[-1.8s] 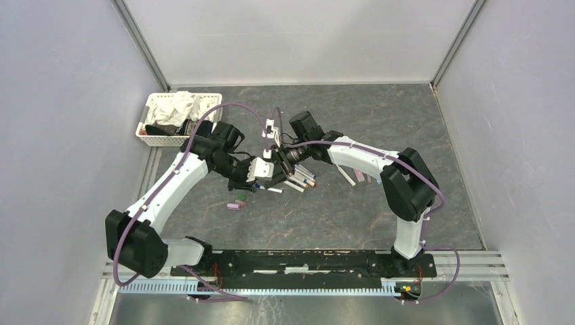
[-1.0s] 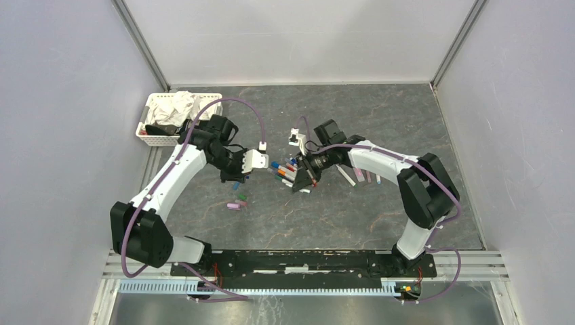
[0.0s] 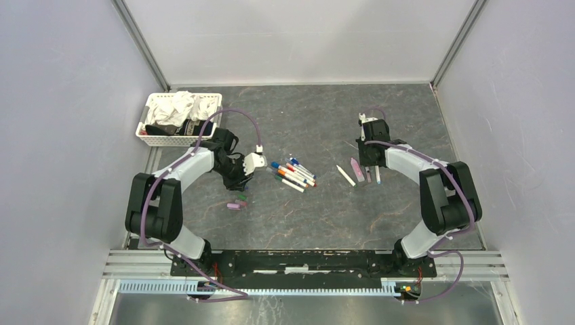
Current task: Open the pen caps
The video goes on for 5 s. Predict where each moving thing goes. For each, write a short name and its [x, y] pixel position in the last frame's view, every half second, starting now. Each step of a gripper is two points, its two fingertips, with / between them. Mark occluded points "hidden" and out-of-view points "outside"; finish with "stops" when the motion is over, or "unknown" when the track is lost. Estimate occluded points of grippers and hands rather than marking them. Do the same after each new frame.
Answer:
white marker with blue cap: [303, 169] [303, 169] [303, 169] [303, 169] [302, 169] [302, 169] [301, 170] [290, 180] [276, 192] [270, 199] [270, 197]
robot's left gripper: [242, 184]/[244, 190] [242, 167]/[247, 187] [230, 126]/[243, 149] [229, 136]/[242, 158] [230, 138]/[243, 159] [231, 140]/[243, 161] [231, 143]/[243, 164] [241, 154]/[248, 177] [257, 174]/[256, 199] [260, 189]/[257, 205] [258, 197]/[258, 199]
robot's right gripper: [364, 162]/[364, 162] [361, 163]/[367, 162] [320, 152]/[326, 149] [304, 165]/[308, 161] [305, 168]/[310, 163] [300, 171]/[305, 166] [303, 170]/[303, 169] [296, 160]/[296, 160] [274, 188]/[274, 188] [268, 198]/[268, 198] [265, 199]/[266, 196]

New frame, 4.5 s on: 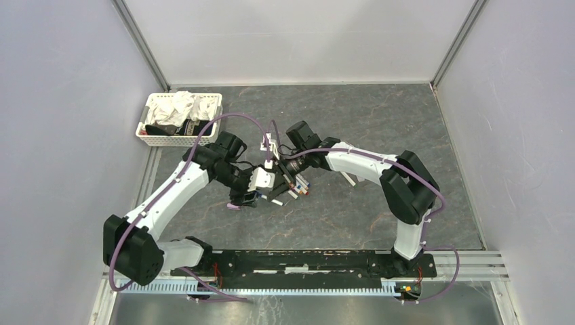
white marker with blue cap: [270, 199] [270, 197] [274, 192] [313, 185] [343, 173] [355, 169] [349, 170] [349, 171] [349, 171] hidden hidden
robot's left gripper: [259, 190]/[256, 206] [258, 196]/[258, 199] [259, 189]/[258, 192] [241, 178]/[241, 180] [244, 179]/[245, 184] [244, 169]/[248, 189] [234, 126]/[246, 147] [229, 124]/[244, 144] [232, 144]/[244, 163] stops
robot's right gripper: [268, 198]/[268, 198] [265, 199]/[265, 196] [271, 195]/[271, 195] [317, 176]/[317, 176] [354, 163]/[354, 163] [353, 164]/[359, 163] [348, 165]/[352, 164] [313, 166]/[318, 164] [300, 173]/[305, 170] [291, 179]/[295, 176] [282, 191]/[285, 189]

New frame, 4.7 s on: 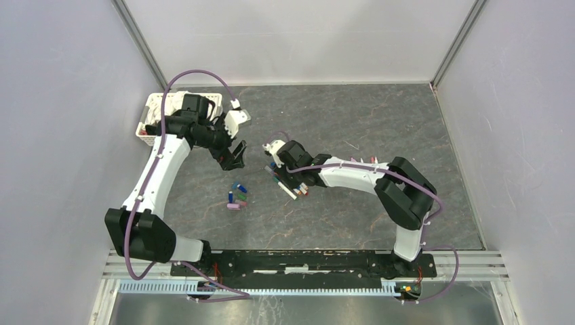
white marker with green cap: [285, 188] [285, 187] [286, 187] [286, 187] [286, 187] [274, 189] [263, 191] [259, 196] [260, 195] [289, 200] [322, 182]
robot's left gripper: [232, 146]/[244, 165] [232, 147]/[244, 166] [231, 146]/[243, 165] [231, 148]/[242, 167] [230, 149]/[241, 168] [237, 169]/[242, 190] [248, 177]/[244, 203] [246, 189]/[244, 198] [246, 190]/[245, 192] [228, 176]/[228, 178] [236, 181]/[236, 183]
robot's right gripper: [286, 183]/[289, 180] [282, 192]/[285, 189] [281, 187]/[285, 183] [285, 186]/[289, 183] [286, 188]/[289, 184] [284, 187]/[285, 186] [262, 190]/[262, 189] [257, 198]/[257, 198] [253, 202]/[254, 199] [284, 205]/[285, 204] [327, 166]/[329, 165]

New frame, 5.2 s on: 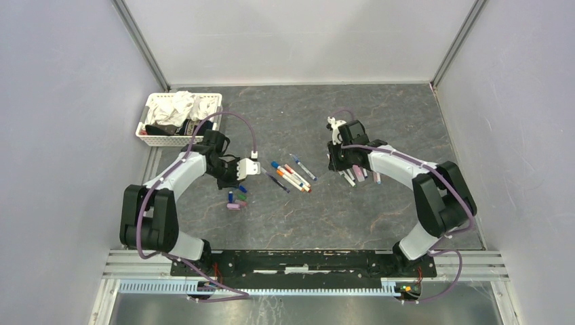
thin dark purple pen: [275, 180] [275, 180] [275, 180] [275, 180] [275, 180] [275, 180] [266, 190] [257, 201] [254, 206] [254, 205] [269, 210]
robot's left gripper: [238, 184]/[238, 186] [239, 184]/[239, 194] [243, 147]/[247, 170] [237, 135]/[242, 163] [231, 142]/[237, 169] [232, 149]/[238, 176] [235, 177]/[235, 203] [241, 177]/[234, 200] [241, 188]/[237, 195] [242, 188]/[241, 189] [244, 188]/[243, 189]
robot's right gripper: [331, 167]/[333, 166] [329, 173]/[333, 172] [336, 173]/[339, 172] [311, 167]/[317, 163] [279, 182]/[283, 177] [281, 185]/[284, 181] [280, 188]/[280, 188] [266, 204]/[266, 204] [259, 205]/[259, 205] [252, 206]/[255, 203] [251, 203]/[251, 203]

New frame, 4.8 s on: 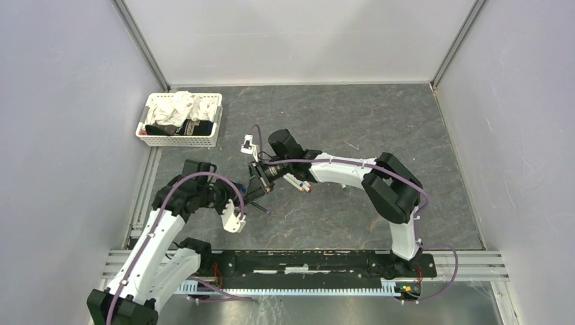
thin dark purple pen: [254, 205] [300, 222] [336, 178] [361, 168] [365, 171] [362, 172] hidden hidden [362, 172] stops
robot's left gripper: [242, 188]/[241, 189] [239, 179]/[238, 181] [243, 182]/[243, 184] [246, 182]/[246, 189] [250, 162]/[254, 184] [240, 135]/[251, 158] [235, 140]/[248, 162] [239, 144]/[250, 166] [240, 144]/[251, 166] [239, 144]/[250, 167] [236, 148]/[246, 171]
robot's right gripper: [244, 202]/[245, 201] [292, 220]/[292, 220] [330, 171]/[330, 171] [358, 160]/[358, 160] [362, 162]/[369, 161] [346, 152]/[356, 150] [298, 176]/[303, 172] [293, 183]/[297, 179] [289, 184]/[293, 180] stops

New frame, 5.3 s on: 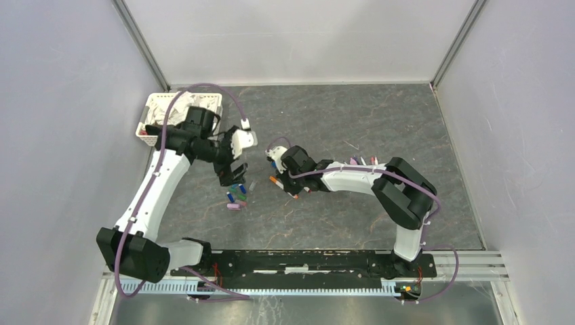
white marker with orange cap: [284, 188] [272, 193] [266, 201] [273, 204] [291, 211] [325, 178] [356, 168] [363, 169] [364, 170] hidden [364, 170]
robot's left gripper: [240, 156]/[245, 181] [250, 178]/[245, 201] [249, 193]/[248, 196] [250, 197]/[249, 198] [234, 178]/[234, 179] [234, 183]/[234, 184] [238, 179]/[239, 193] [242, 144]/[248, 166] [230, 121]/[245, 143] [234, 136]/[247, 157] [234, 142]/[246, 162]
robot's right gripper: [287, 187]/[287, 187] [270, 193]/[270, 193] [265, 200]/[265, 200] [256, 204]/[257, 202] [282, 216]/[282, 216] [318, 172]/[319, 172] [354, 159]/[355, 159] [357, 160]/[363, 159] [318, 161]/[326, 157] [289, 182]/[295, 177] [285, 184]/[290, 180]

